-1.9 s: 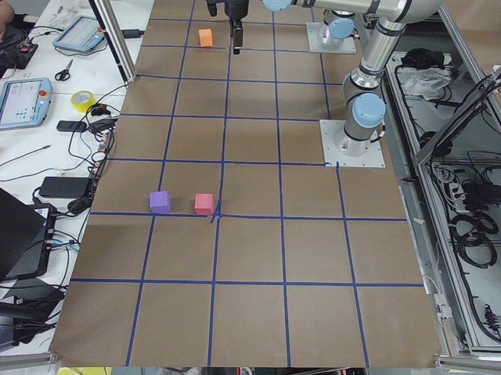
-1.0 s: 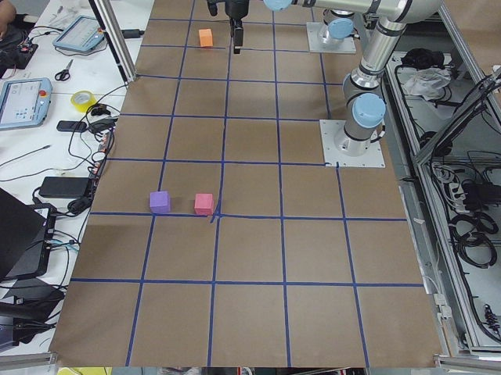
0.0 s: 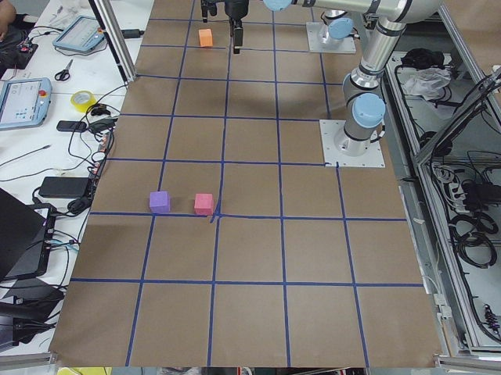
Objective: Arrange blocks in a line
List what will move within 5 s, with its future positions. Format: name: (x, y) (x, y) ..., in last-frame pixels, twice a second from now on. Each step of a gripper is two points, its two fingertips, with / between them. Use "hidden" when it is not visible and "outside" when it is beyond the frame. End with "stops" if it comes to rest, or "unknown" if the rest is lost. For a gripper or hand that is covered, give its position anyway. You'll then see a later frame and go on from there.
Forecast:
orange block: (206, 37) (206, 37) (206, 37) (202, 36) (200, 42) (201, 59) (202, 76) stops
robot's left gripper: (236, 54)/(233, 39) (236, 55)/(233, 39) (236, 55)/(233, 39) (236, 55)/(232, 39) (228, 61)/(224, 45) (215, 73)/(213, 57) (210, 78)/(208, 62) (214, 74)/(211, 58) (219, 68)/(217, 52) (222, 64)/(220, 48) (217, 71)/(214, 55)
robot's right gripper: (206, 21)/(206, 10) (203, 38)/(202, 27) (206, 44)/(205, 34) (200, 41)/(200, 34) (197, 54)/(199, 47) (198, 77)/(200, 69) (201, 82)/(203, 74) (203, 84)/(204, 76) (202, 83)/(204, 75) (199, 69)/(202, 57) (201, 30)/(201, 18)

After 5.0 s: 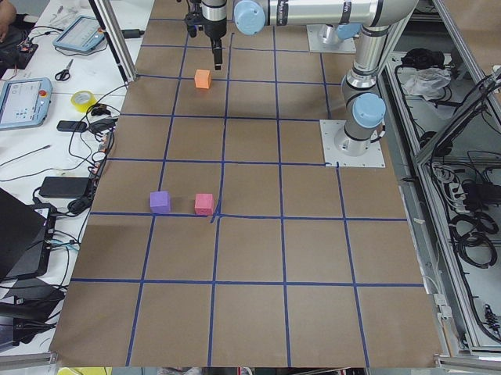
orange block: (203, 79) (203, 79) (203, 79) (203, 79) (203, 79) (203, 79) (203, 79) (200, 79) (188, 90) (175, 115) (170, 144)
robot's left gripper: (218, 70)/(216, 54) (203, 78)/(202, 63) (195, 75)/(196, 61) (196, 79)/(199, 66) (198, 80)/(200, 68) (200, 83)/(202, 70) (200, 86)/(202, 73) (201, 84)/(202, 77) (187, 90)/(186, 83) (171, 120)/(168, 112) (167, 156)/(166, 146)
robot's right gripper: (200, 33)/(200, 21) outside outside outside outside outside outside outside stops

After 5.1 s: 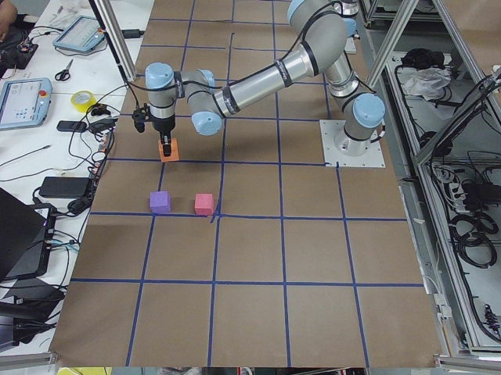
orange block: (169, 150) (174, 167) (180, 185) (184, 194) (183, 197) (182, 199) stops
robot's left gripper: (166, 159)/(165, 150) (166, 188)/(168, 177) (176, 200)/(177, 188) (180, 200)/(181, 189) (178, 203)/(180, 192) (179, 205)/(180, 194) (178, 208)/(179, 197) stops

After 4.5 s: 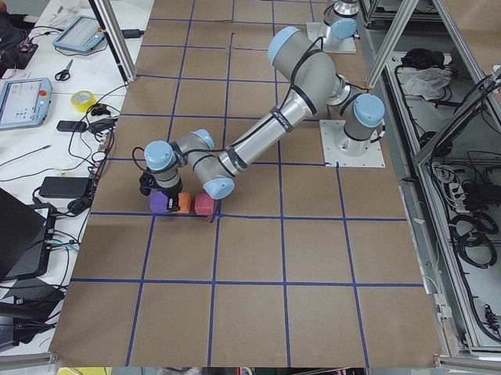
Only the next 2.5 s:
robot's left gripper: (177, 209)/(179, 197) (176, 212)/(178, 194) (173, 204)/(176, 183) (192, 162)/(194, 141) (206, 96)/(207, 78) (228, 63)/(229, 47)

